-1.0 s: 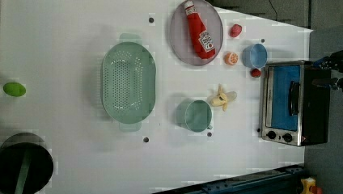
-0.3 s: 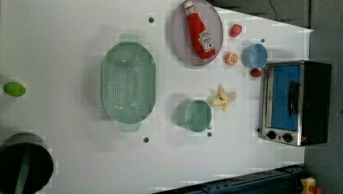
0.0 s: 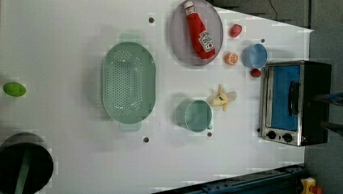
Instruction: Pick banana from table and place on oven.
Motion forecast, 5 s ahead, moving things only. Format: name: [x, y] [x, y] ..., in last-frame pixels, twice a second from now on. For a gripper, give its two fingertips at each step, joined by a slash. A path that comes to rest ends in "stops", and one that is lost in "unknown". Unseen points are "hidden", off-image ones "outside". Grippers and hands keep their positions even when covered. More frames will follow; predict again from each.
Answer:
peeled toy banana: [222, 99] [222, 99] [223, 99] [224, 98] [225, 98] [251, 95] [299, 90] [340, 86] [337, 95] [332, 101] [325, 103]
black robot gripper: [314, 99]/[320, 124] [241, 96]/[254, 115] [220, 100]/[232, 118] [219, 102]/[228, 114] [218, 103]/[225, 111] outside outside outside [331, 97]/[336, 104] [324, 101]/[327, 108] [325, 99]/[334, 109]

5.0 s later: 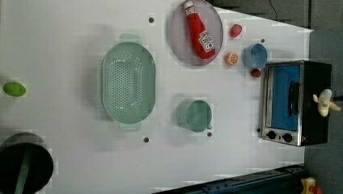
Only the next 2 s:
black robot gripper: [325, 100]/[333, 109] [326, 86]/[335, 102] [312, 65]/[316, 85] outside outside

